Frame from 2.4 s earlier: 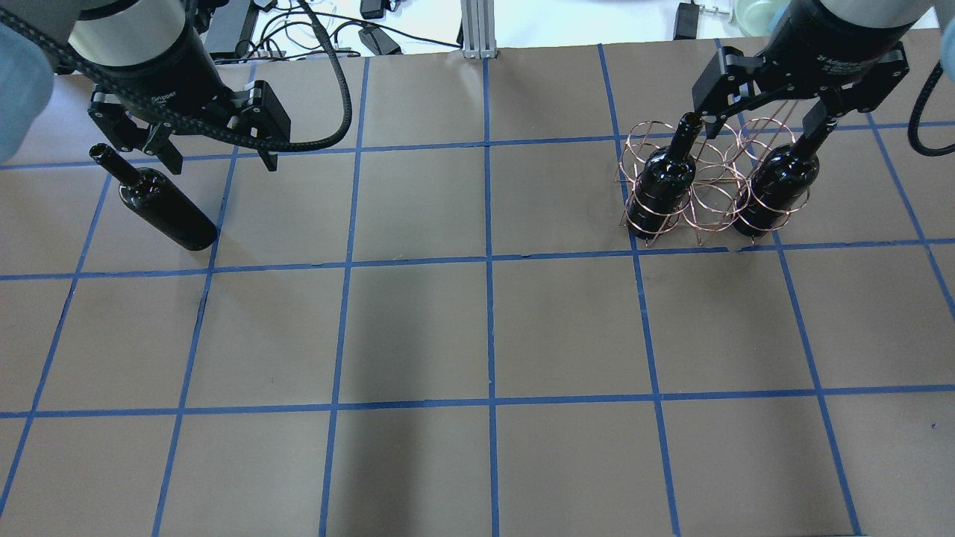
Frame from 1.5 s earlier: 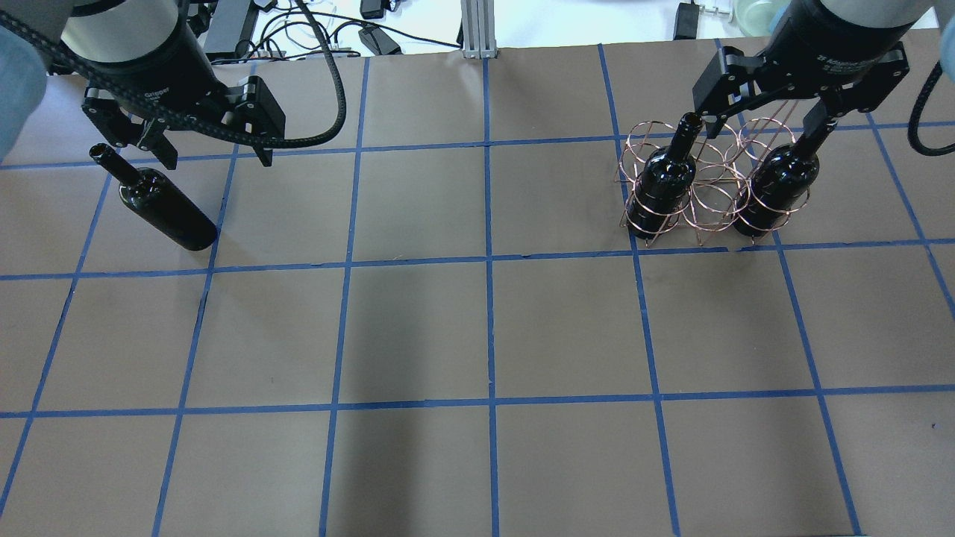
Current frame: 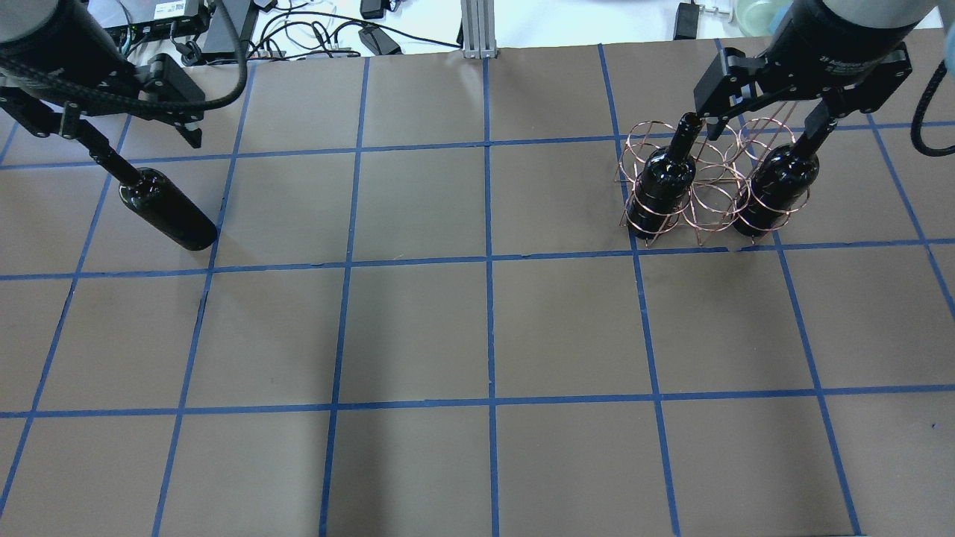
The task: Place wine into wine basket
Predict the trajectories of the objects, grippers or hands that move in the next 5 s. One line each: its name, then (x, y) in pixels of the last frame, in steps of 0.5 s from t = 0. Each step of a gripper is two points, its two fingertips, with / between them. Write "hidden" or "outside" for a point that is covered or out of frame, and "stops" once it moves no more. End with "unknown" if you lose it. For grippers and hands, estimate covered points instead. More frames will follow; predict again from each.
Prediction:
dark wine bottle: (163, 204) (163, 204) (163, 204) (163, 204) (163, 204) (163, 204) (162, 205) (162, 207) (161, 209) (215, 206) (305, 232)
robot's left gripper: (112, 151)/(198, 142) (14, 147)/(97, 131) outside/(51, 124) (9, 134)/(76, 128) (57, 136)/(118, 134) (84, 156)/(140, 153) (102, 168)/(139, 165) (111, 172)/(131, 171) (108, 175)/(129, 173) (169, 170)/(192, 166) (269, 198)/(293, 190)

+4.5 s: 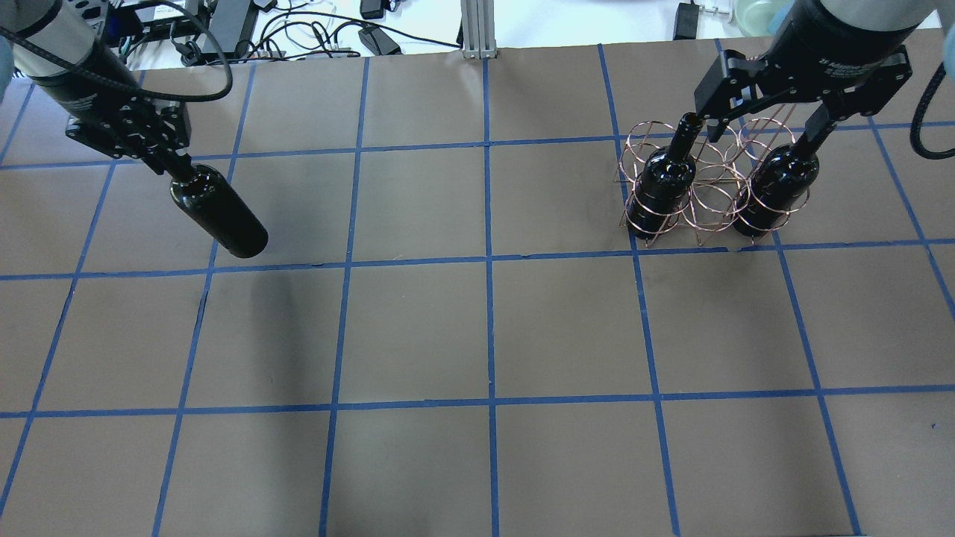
dark wine bottle: (213, 206) (304, 231) (347, 255) (384, 280) (413, 300) (429, 312) (445, 324) (451, 332) (455, 339) (459, 346) (459, 346)
robot's left gripper: (167, 170)/(190, 166) (267, 198)/(291, 189) (349, 220)/(373, 208) (385, 259)/(410, 246) (387, 272)/(412, 260) (412, 293)/(435, 280) (428, 305)/(450, 291) (435, 304)/(456, 290) (451, 306)/(472, 292) (448, 322)/(469, 308) (445, 328)/(466, 315)

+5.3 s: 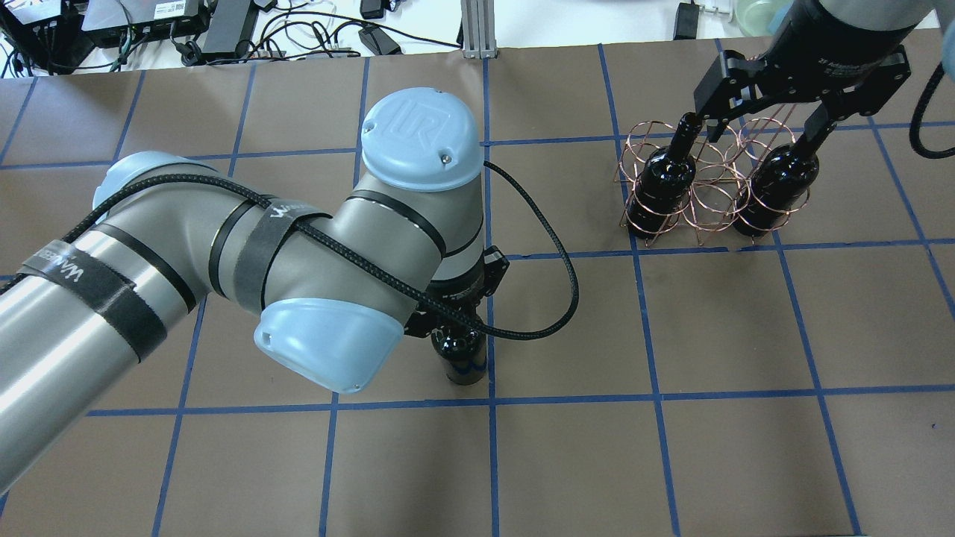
robot's left gripper: (443, 328)/(466, 314) (422, 315)/(475, 280) (370, 264)/(434, 232) (270, 199)/(348, 189) (181, 174)/(265, 174) (112, 164)/(197, 168) (85, 165)/(170, 169) (45, 159)/(134, 159) stops
robot's right gripper: (715, 135)/(807, 134) (714, 136)/(806, 135) (714, 134)/(805, 133) (713, 118)/(807, 120) (564, 152)/(651, 168) (418, 224)/(492, 243) (397, 287)/(467, 301) (404, 303)/(472, 312) (411, 308)/(469, 314) (420, 311)/(465, 314) (426, 317)/(465, 319)

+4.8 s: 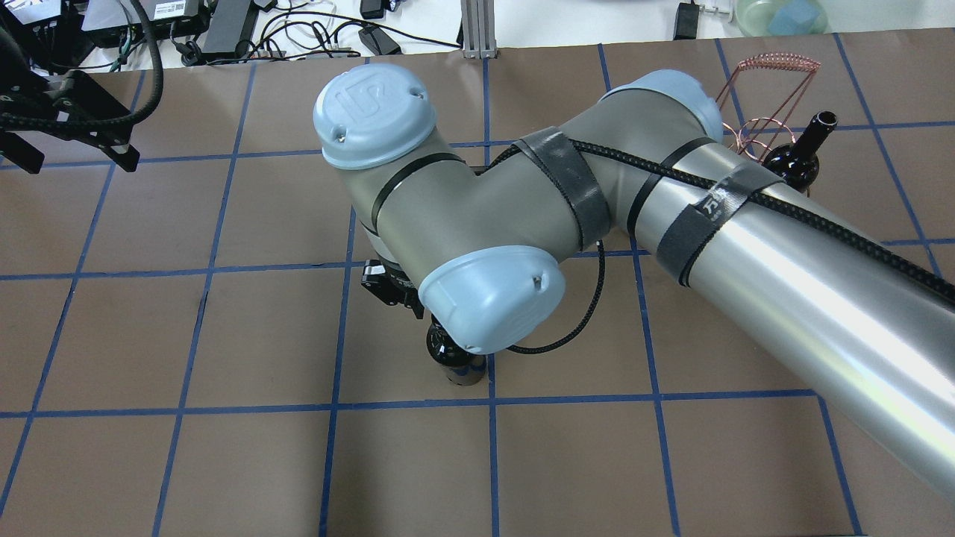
dark wine bottle: (458, 345) (458, 345) (458, 345) (462, 333) (527, 289) (676, 230) (763, 173) (770, 129) (761, 135) (752, 142) (743, 150)
robot's right gripper: (425, 313)/(463, 316) (429, 320)/(465, 322) (436, 324)/(464, 325) (438, 316)/(464, 317) (515, 260)/(543, 261) (683, 179)/(716, 179) (795, 106)/(831, 106) (805, 65)/(838, 64) (802, 74)/(833, 74) (786, 84)/(814, 84) (775, 89)/(803, 90)

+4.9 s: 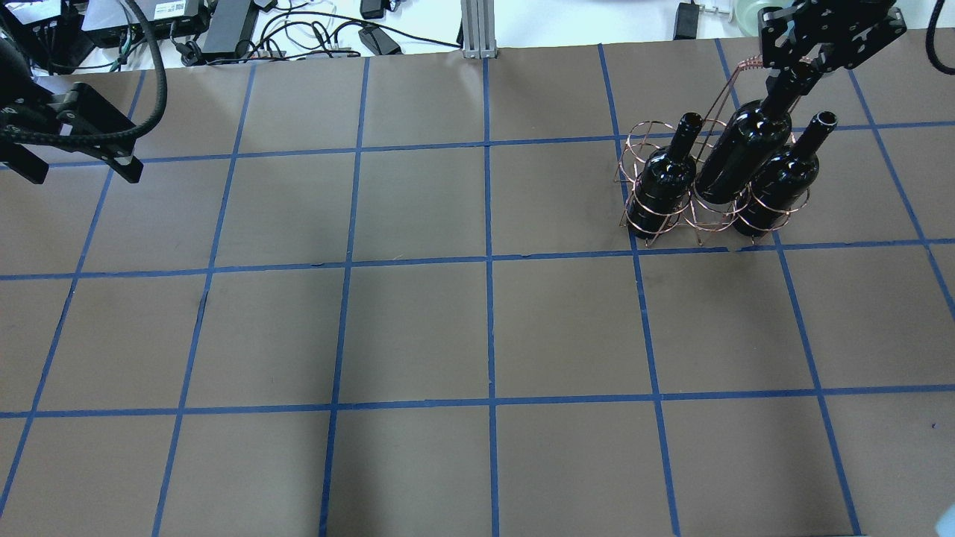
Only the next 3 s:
dark wine bottle: (745, 148) (737, 160) (730, 172) (729, 181) stops
robot's right gripper: (776, 88)/(804, 89) (771, 99)/(798, 100) (760, 118)/(786, 119) (759, 122)/(785, 122) (752, 108)/(828, 108) (761, 116)/(853, 115) (709, 156)/(804, 161)

